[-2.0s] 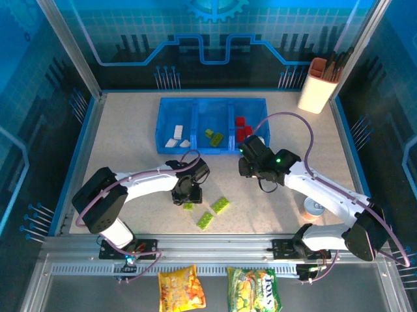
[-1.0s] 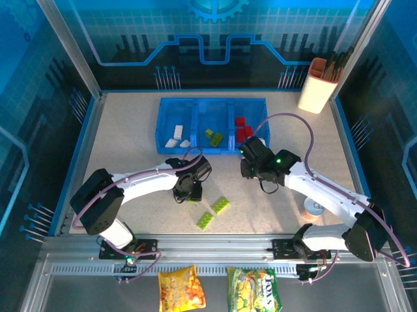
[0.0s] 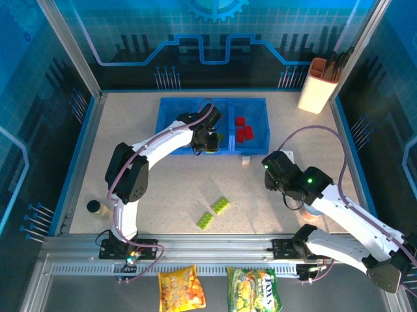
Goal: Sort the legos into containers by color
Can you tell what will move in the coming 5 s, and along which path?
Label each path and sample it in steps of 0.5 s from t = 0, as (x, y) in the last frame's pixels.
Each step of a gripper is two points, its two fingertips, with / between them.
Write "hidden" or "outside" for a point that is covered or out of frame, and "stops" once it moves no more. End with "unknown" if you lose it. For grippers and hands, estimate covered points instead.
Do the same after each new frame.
small green lego brick: (210, 150) (208, 145) (204, 142) (201, 142) stops
robot's left gripper: (205, 148)/(213, 148) (204, 139)/(212, 139) (201, 140)/(210, 140) (201, 142)/(210, 142) (202, 139)/(211, 139) (186, 149)/(197, 149) (160, 156)/(171, 155) (147, 163)/(159, 162) stops
robot's right gripper: (270, 176)/(279, 176) (277, 180)/(287, 181) (282, 181)/(292, 182) (283, 181)/(292, 182) (278, 179)/(288, 180) (268, 173)/(277, 174) (254, 170)/(264, 169) (244, 163)/(256, 162) (241, 159)/(253, 159) (241, 159)/(249, 159) (242, 159)/(248, 159)

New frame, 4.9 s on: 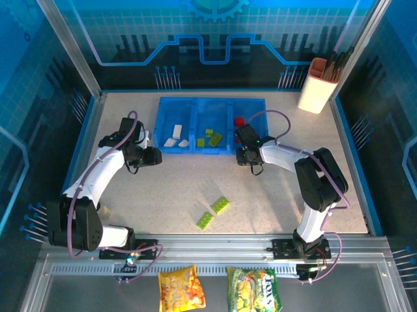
robot's right gripper: (242, 159)/(249, 159) (224, 155)/(231, 154) (197, 155)/(204, 153) (181, 148)/(187, 145) (174, 138)/(179, 132) (174, 140)/(177, 133) (177, 143)/(180, 135) (178, 144)/(182, 135) (182, 151)/(187, 143) (192, 164)/(200, 159) (206, 175)/(217, 175)

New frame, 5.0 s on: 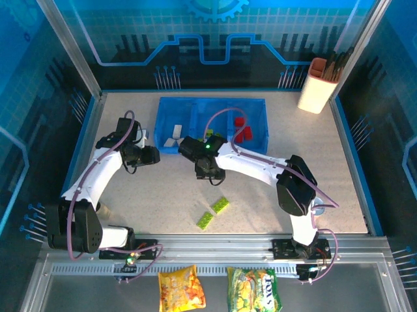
long green lego brick: (220, 205) hidden hidden hidden hidden hidden hidden hidden hidden hidden (204, 142)
robot's right gripper: (205, 175)/(216, 175) (219, 193)/(231, 198) (214, 203)/(225, 211) (212, 206)/(223, 214) (215, 208)/(223, 214) (214, 207)/(220, 210) (212, 199)/(218, 199) (210, 176)/(217, 175) (210, 152)/(217, 152) (205, 145)/(211, 145) (198, 144)/(205, 144)

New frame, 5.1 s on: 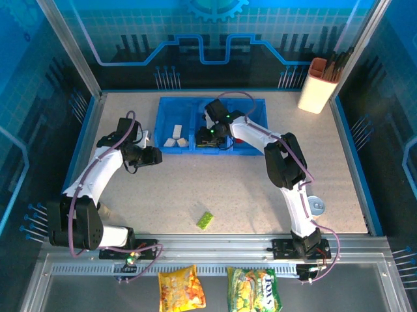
robot's left gripper: (149, 162)/(160, 160) (150, 162)/(161, 160) (160, 168)/(172, 167) (176, 179)/(188, 180) (189, 198)/(202, 202) (195, 217)/(207, 224) (198, 219)/(210, 226) (199, 221)/(208, 226) (201, 218)/(209, 222) (201, 216)/(212, 221) (201, 219)/(209, 222)
robot's right gripper: (198, 144)/(205, 144) (199, 141)/(207, 142) (205, 141)/(214, 141) (220, 148)/(230, 148) (239, 156)/(251, 156) (248, 163)/(261, 163) (250, 166)/(263, 166) (251, 167)/(264, 167) (252, 169)/(265, 169) (257, 173)/(270, 173) (257, 174)/(270, 173)

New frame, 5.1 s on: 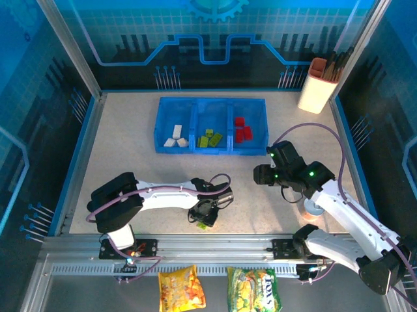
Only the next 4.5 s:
long green lego brick: (205, 221) (207, 209) (209, 175) (212, 149) (217, 133) (221, 129) stops
robot's left gripper: (201, 219)/(209, 222) (204, 207)/(211, 210) (203, 173)/(211, 175) (207, 145)/(214, 145) (212, 132)/(219, 132) (214, 121)/(223, 121) (202, 116)/(223, 117) (166, 125)/(190, 126) (131, 160)/(155, 160) (130, 149)/(152, 147)
robot's right gripper: (257, 174)/(270, 174) (258, 175)/(271, 175) (259, 176)/(273, 176) (262, 177)/(275, 177) (266, 178)/(280, 178) (269, 178)/(285, 178) (278, 174)/(303, 178) (286, 167)/(311, 172) (281, 158)/(304, 159) (271, 149)/(294, 147)

